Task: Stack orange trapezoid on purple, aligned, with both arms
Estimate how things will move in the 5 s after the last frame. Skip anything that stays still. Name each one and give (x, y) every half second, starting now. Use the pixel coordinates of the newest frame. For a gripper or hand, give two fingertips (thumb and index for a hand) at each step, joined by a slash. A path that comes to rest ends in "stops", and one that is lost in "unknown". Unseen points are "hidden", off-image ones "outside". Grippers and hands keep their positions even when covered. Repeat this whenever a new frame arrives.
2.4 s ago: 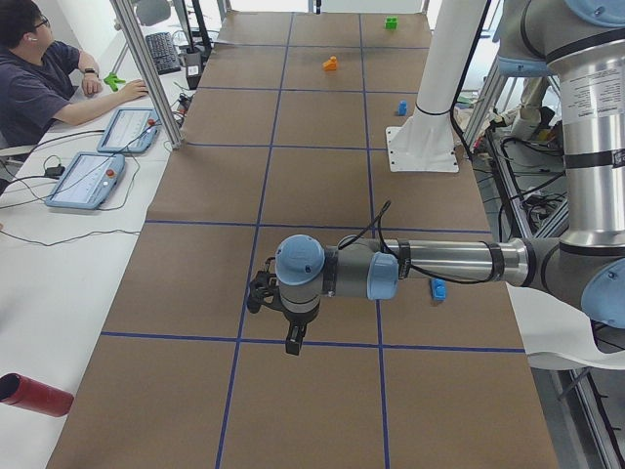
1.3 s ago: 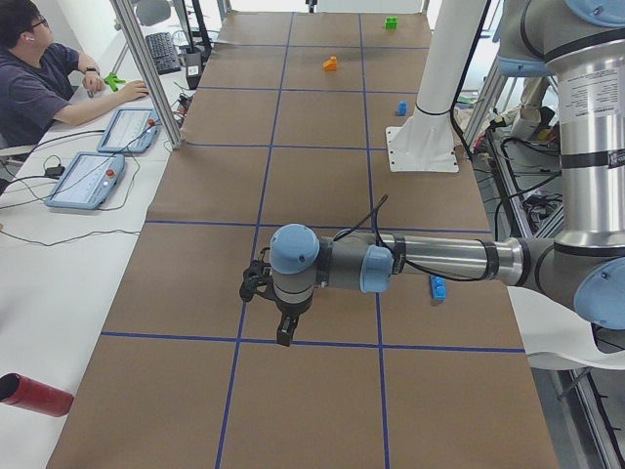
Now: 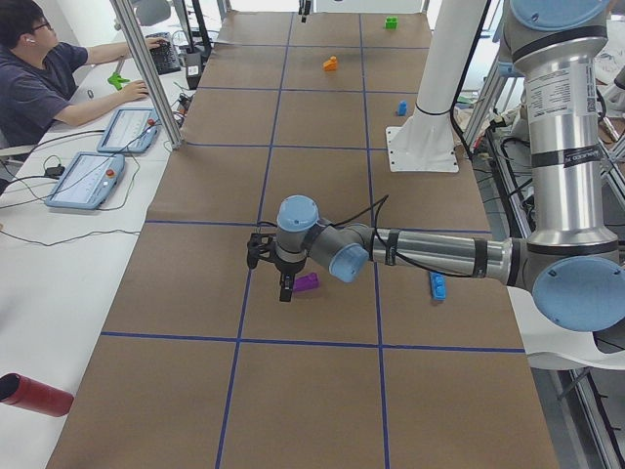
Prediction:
purple trapezoid block: (305, 282) (303, 283) (301, 284) (296, 273) (289, 247) (287, 219) (295, 187) (302, 155) (306, 142) stops
human hand on the left: (141, 82)/(148, 86) (141, 82)/(149, 86) (141, 82)/(149, 87) (131, 84)/(139, 89) (109, 88)/(116, 93) (97, 91)/(103, 95) stops
human hand on the right: (156, 45)/(168, 41) (151, 47)/(162, 43) (146, 49)/(156, 44) (129, 55)/(136, 53) (96, 68)/(99, 72) (80, 78)/(82, 85) (87, 83)/(90, 89) (94, 89)/(98, 93) stops
robot's left gripper: (285, 297)/(288, 269) (307, 288)/(305, 262) (314, 294)/(313, 272) (312, 290)/(312, 281) (305, 266)/(306, 257) (291, 218)/(292, 210) (297, 176)/(299, 169) (313, 150)/(314, 145) stops

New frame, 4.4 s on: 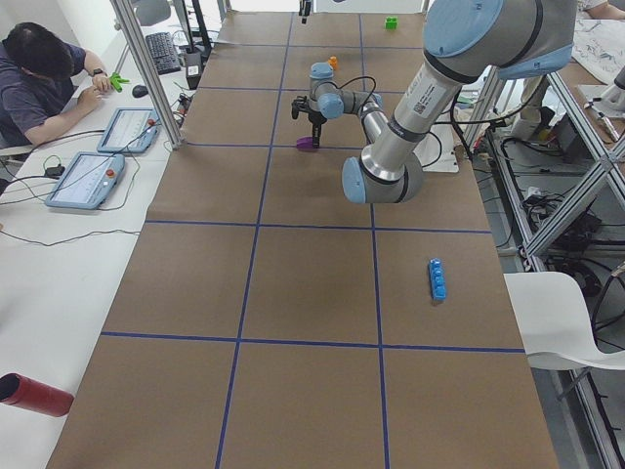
robot's left gripper: (315, 148)/(316, 143) (316, 148)/(316, 142) (316, 148)/(316, 142) (315, 147)/(316, 136) (315, 146)/(320, 130) (307, 168)/(315, 150) stops
robot's right gripper: (306, 24)/(303, 17) (306, 24)/(303, 17) (306, 24)/(303, 17) (306, 24)/(303, 17) (309, 32)/(306, 25) (320, 44)/(319, 38) (330, 58)/(328, 50) (333, 64)/(331, 57) (334, 66)/(333, 62) (334, 68)/(333, 64) (318, 76)/(317, 73)

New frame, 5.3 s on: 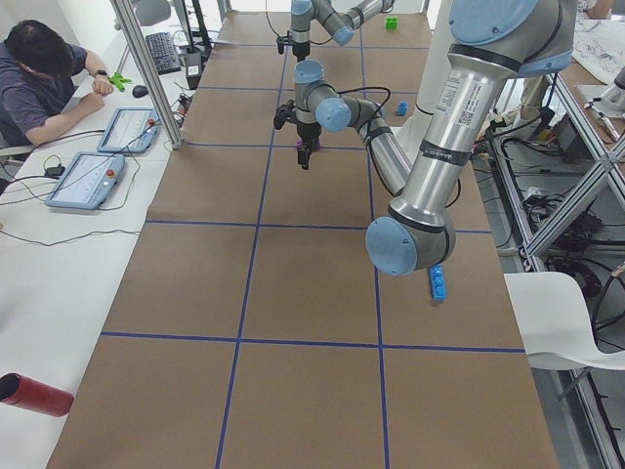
robot's left gripper: (306, 168)/(314, 150) (295, 184)/(306, 165) (290, 192)/(302, 172) stops
robot's right gripper: (306, 82)/(305, 78) (299, 110)/(300, 106) (303, 129)/(304, 124) (306, 132)/(307, 127) (308, 131)/(308, 126) (310, 131)/(310, 126) (311, 133)/(311, 128) (312, 134)/(313, 128) (313, 135)/(313, 129) (314, 135)/(314, 130) (307, 130)/(308, 125)

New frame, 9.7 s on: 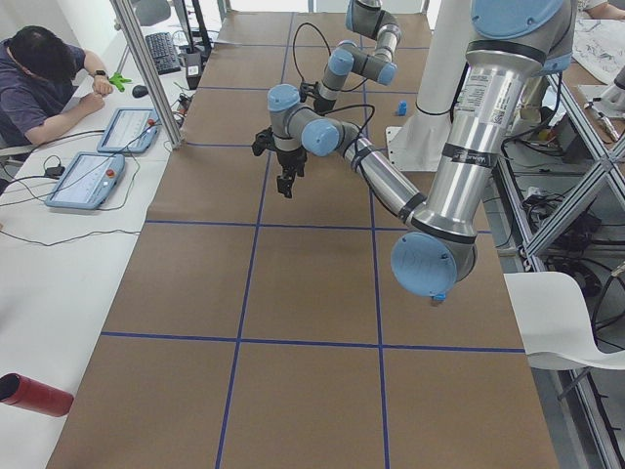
robot's left gripper: (289, 197)/(301, 178) (289, 197)/(301, 177) (289, 197)/(300, 177) (289, 197)/(300, 177) (289, 197)/(300, 177) (289, 198)/(300, 178) (288, 220)/(298, 199) (275, 246)/(286, 223) (255, 292)/(270, 265) (255, 313)/(268, 281) (256, 314)/(268, 281)
robot's right gripper: (312, 136)/(312, 131) (312, 136)/(312, 130) (313, 137)/(313, 131) (313, 138)/(313, 133) (313, 140)/(313, 127) (301, 127)/(302, 113) (281, 84)/(282, 73) (281, 40)/(277, 30) (295, 16)/(290, 7) (303, 7)/outside (302, 6)/outside

